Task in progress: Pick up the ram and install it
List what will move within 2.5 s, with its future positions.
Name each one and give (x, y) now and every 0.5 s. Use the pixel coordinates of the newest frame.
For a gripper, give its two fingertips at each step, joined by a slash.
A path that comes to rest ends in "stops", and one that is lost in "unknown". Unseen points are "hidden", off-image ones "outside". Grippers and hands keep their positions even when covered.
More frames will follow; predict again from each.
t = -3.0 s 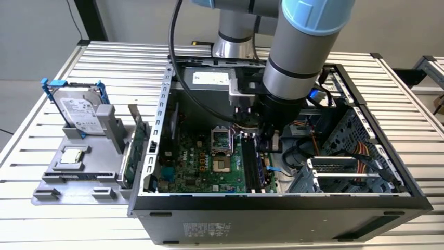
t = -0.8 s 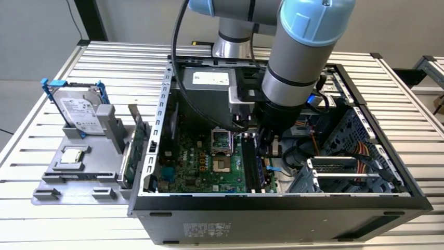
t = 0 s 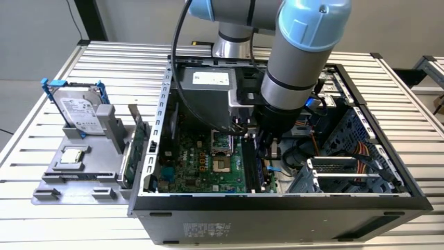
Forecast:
gripper: (260, 156)/(260, 156) (260, 154)/(260, 154) (262, 149)/(262, 149) (265, 142)/(265, 142) (267, 136)/(267, 136) (268, 132)/(268, 132)

